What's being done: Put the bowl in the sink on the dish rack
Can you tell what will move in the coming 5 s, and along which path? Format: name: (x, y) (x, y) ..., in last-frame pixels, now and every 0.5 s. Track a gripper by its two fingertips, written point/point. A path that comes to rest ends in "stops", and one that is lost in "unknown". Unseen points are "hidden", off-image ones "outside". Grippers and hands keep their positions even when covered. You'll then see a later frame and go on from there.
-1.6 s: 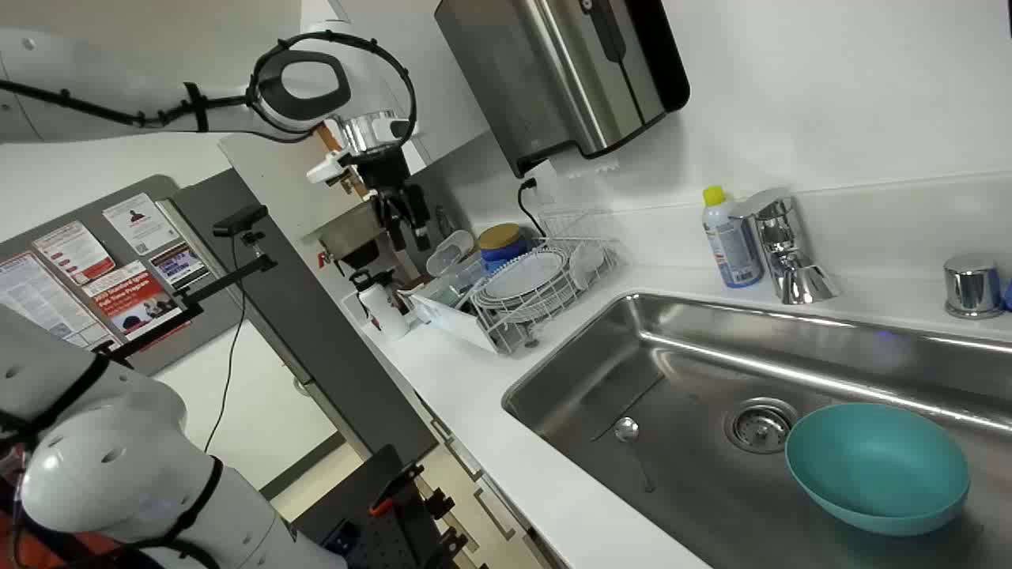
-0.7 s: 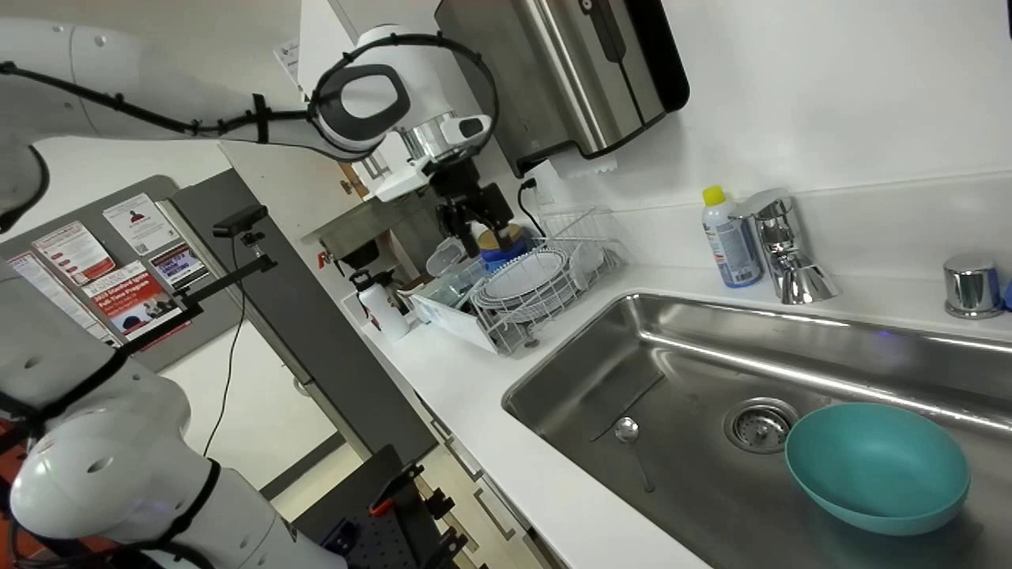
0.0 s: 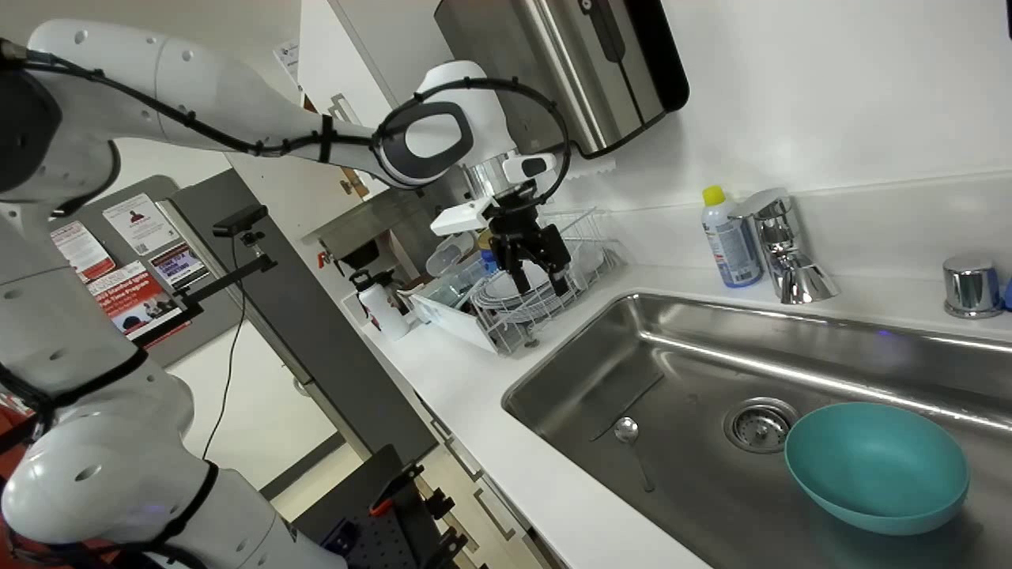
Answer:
teal bowl: (878, 468) (878, 468) (878, 468) (878, 468) (878, 468) (878, 468) (878, 468) (878, 468) (878, 468) (855, 465) (831, 468)
gripper: (563, 292)/(528, 291) (587, 302)/(552, 298) (667, 347)/(627, 334) (720, 383)/(682, 364) (757, 408)/(721, 385) (778, 426)/(744, 401) (792, 438)/(757, 412) (801, 437)/(765, 411) (803, 439)/(767, 413) (797, 443)/(782, 432) (794, 437)/(792, 436)

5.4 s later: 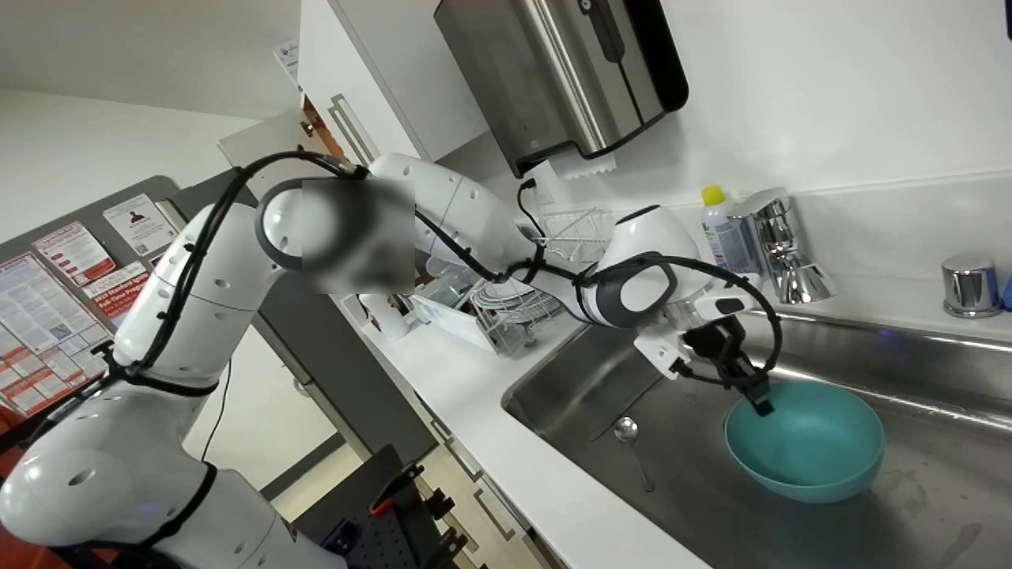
teal bowl: (805, 441) (705, 405) (629, 378) (579, 336) (551, 307) (524, 279) (498, 253) (472, 244) (446, 235) (446, 240) (461, 241)
gripper: (769, 412)/(767, 410) (670, 383)/(668, 382) (592, 365)/(590, 365) (537, 337)/(535, 337) (521, 332)/(518, 332) (505, 302)/(503, 303) (464, 274)/(462, 275) (433, 259)/(432, 261) (424, 256)/(423, 258) (428, 263)/(427, 265) (447, 262)/(446, 263)

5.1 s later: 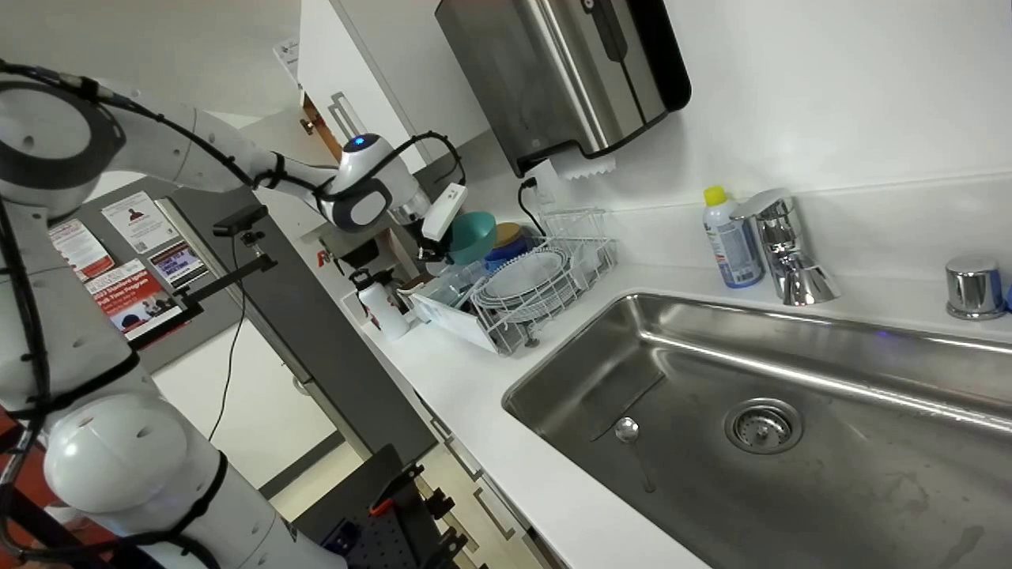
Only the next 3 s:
teal bowl: (466, 239) (489, 248) (496, 254) (500, 259) stops
gripper: (453, 261)/(452, 263) (475, 270)/(475, 272) (489, 276)/(488, 278) (495, 280)/(494, 282) (484, 253)/(479, 270) (484, 240)/(472, 267) (474, 233)/(456, 263)

